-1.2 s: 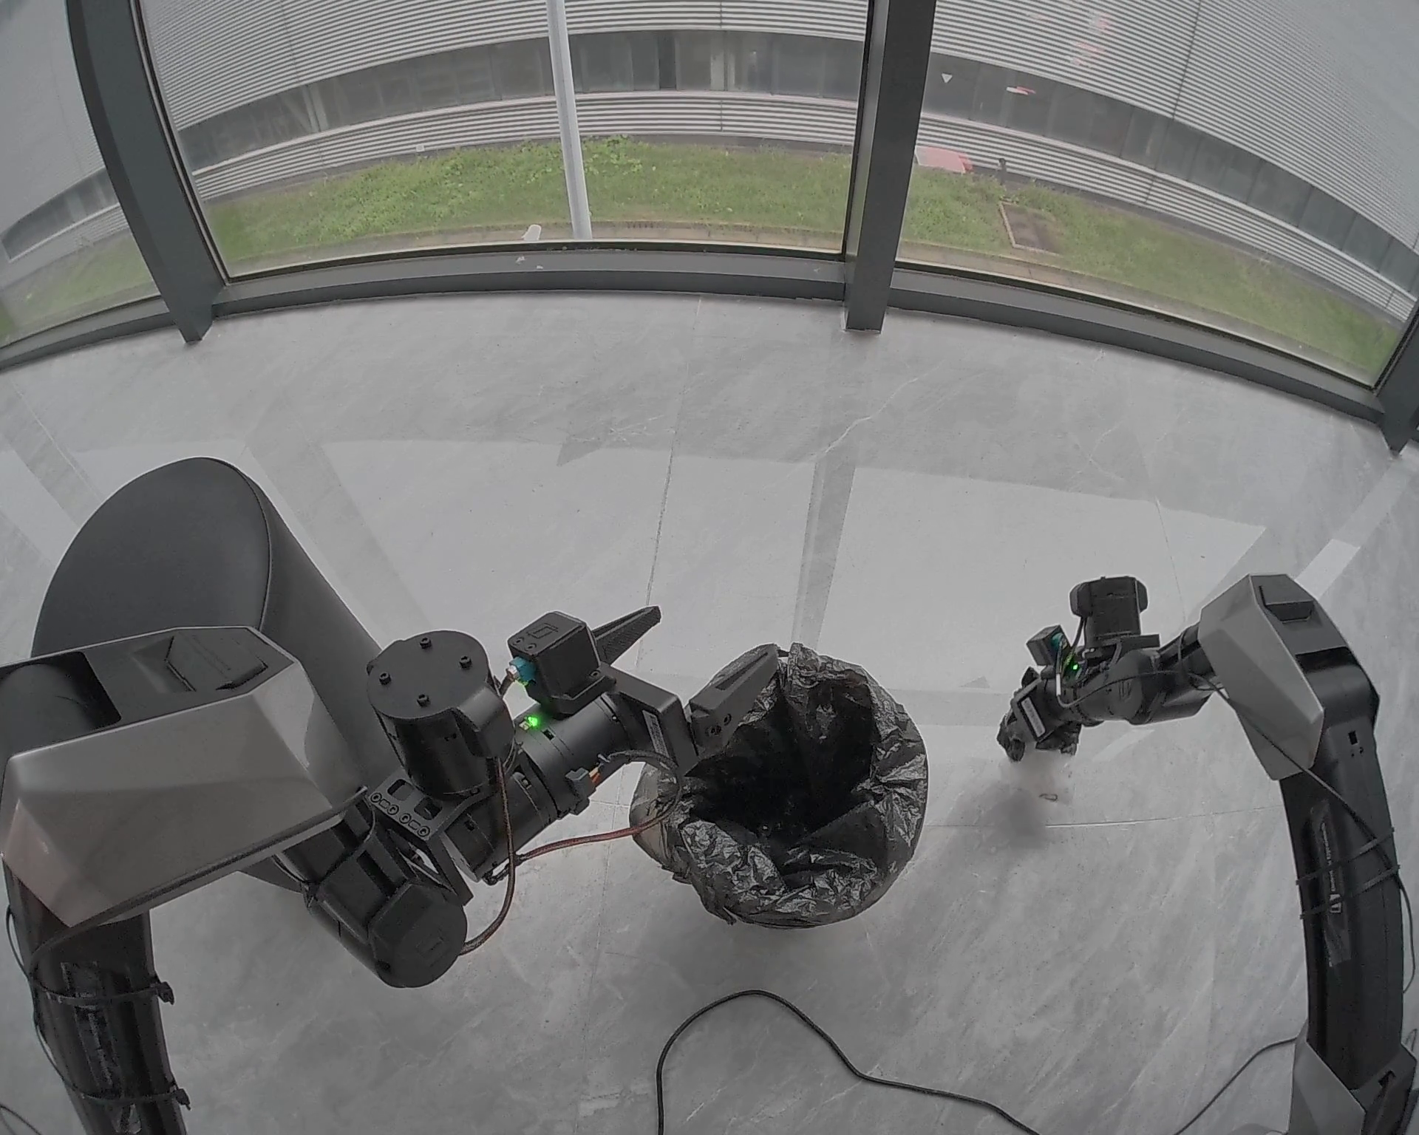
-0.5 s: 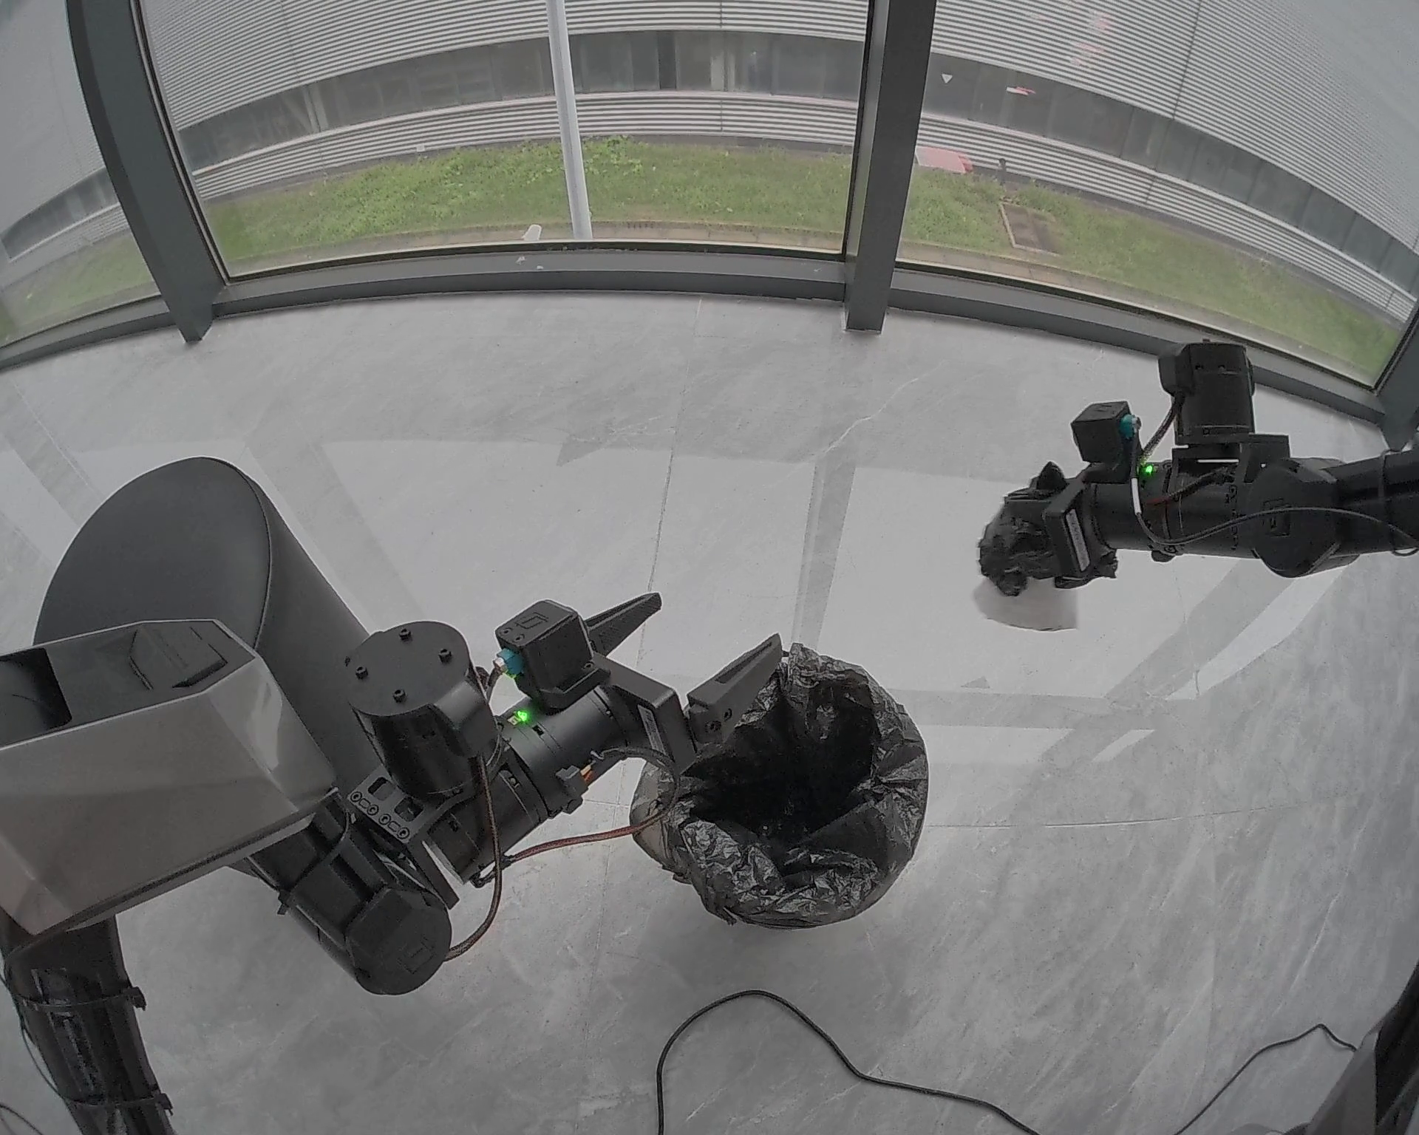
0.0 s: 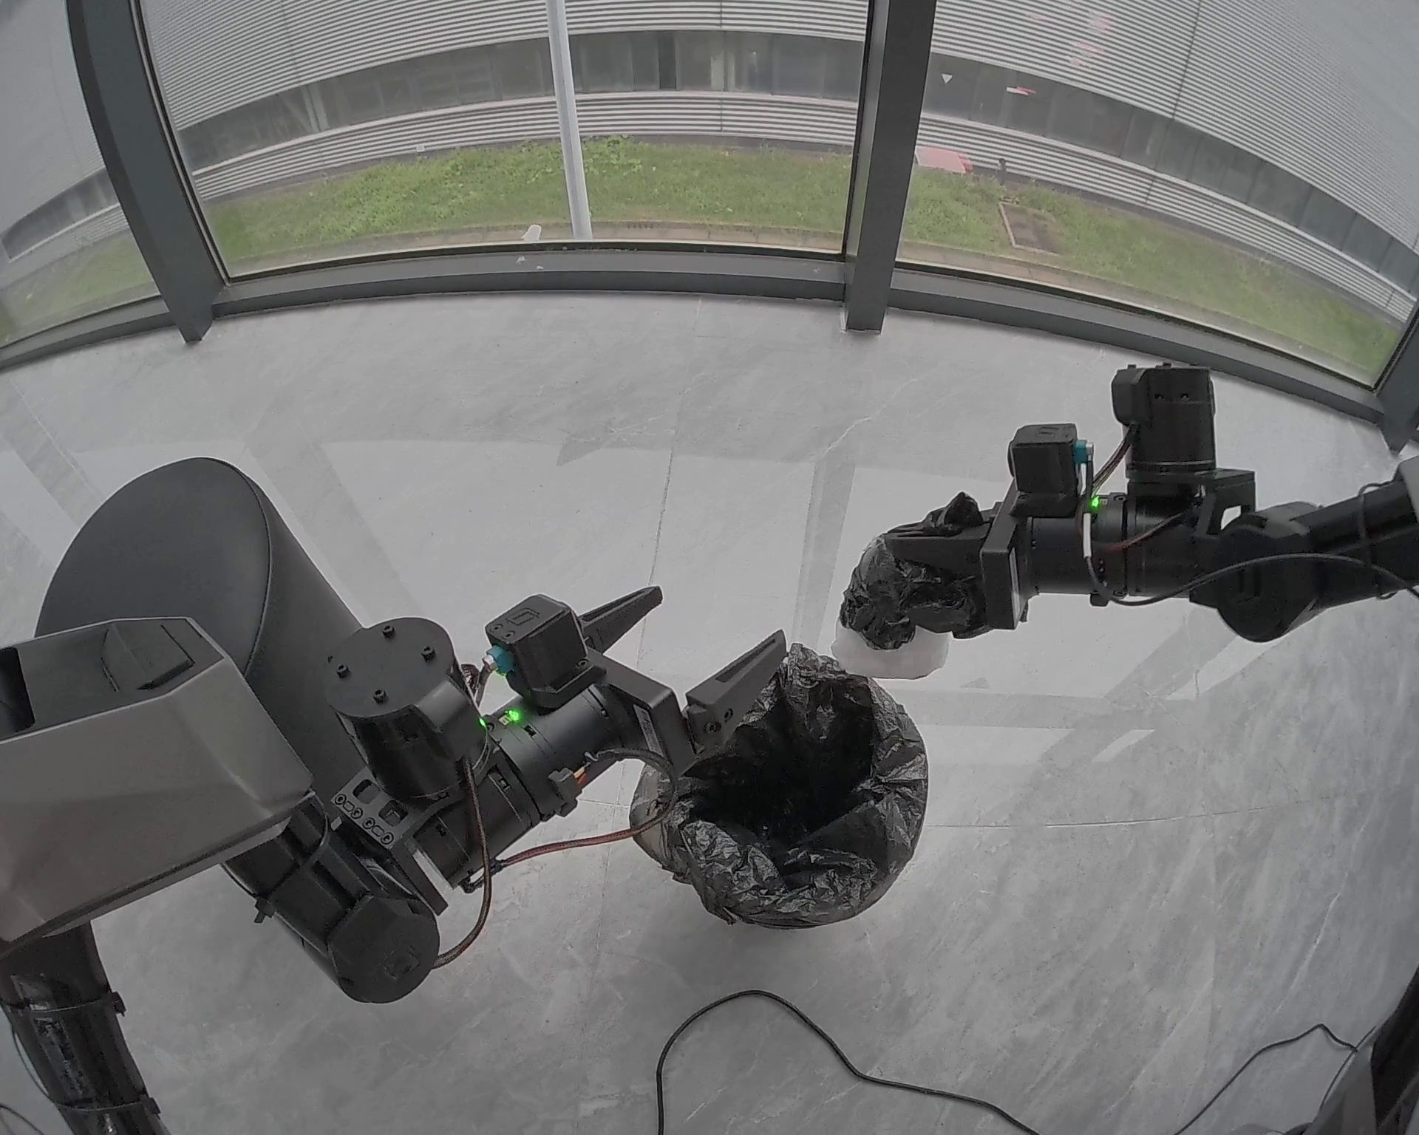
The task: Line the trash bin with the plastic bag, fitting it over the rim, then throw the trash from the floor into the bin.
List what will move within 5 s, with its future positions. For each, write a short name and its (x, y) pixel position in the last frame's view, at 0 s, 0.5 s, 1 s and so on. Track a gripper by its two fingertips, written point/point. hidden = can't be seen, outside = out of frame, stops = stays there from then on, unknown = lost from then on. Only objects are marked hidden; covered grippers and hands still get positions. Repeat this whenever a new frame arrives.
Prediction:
crumpled black and white trash: (905, 594) (844, 681) (802, 753) (790, 801) (785, 820) stops
robot's left gripper: (663, 604)/(779, 648) (658, 606)/(772, 649) (659, 612)/(772, 655) (658, 609)/(772, 651) (634, 588)/(748, 628) (452, 575)/(559, 611) (238, 622)/(333, 678) (76, 847)/(167, 906) (52, 942)/(146, 985) (62, 967)/(161, 1012) (61, 966)/(157, 1009)
robot's right gripper: (894, 539)/(896, 536) (812, 673)/(814, 670) (773, 691)/(775, 688) (749, 744)/(794, 661) (922, 570)/(971, 509) (1219, 489)/(1265, 453) (1369, 597)/(1387, 530) (1357, 971)/(1406, 842) (1375, 913)/outside (1332, 959)/(1413, 894) (1336, 955)/(1415, 895)

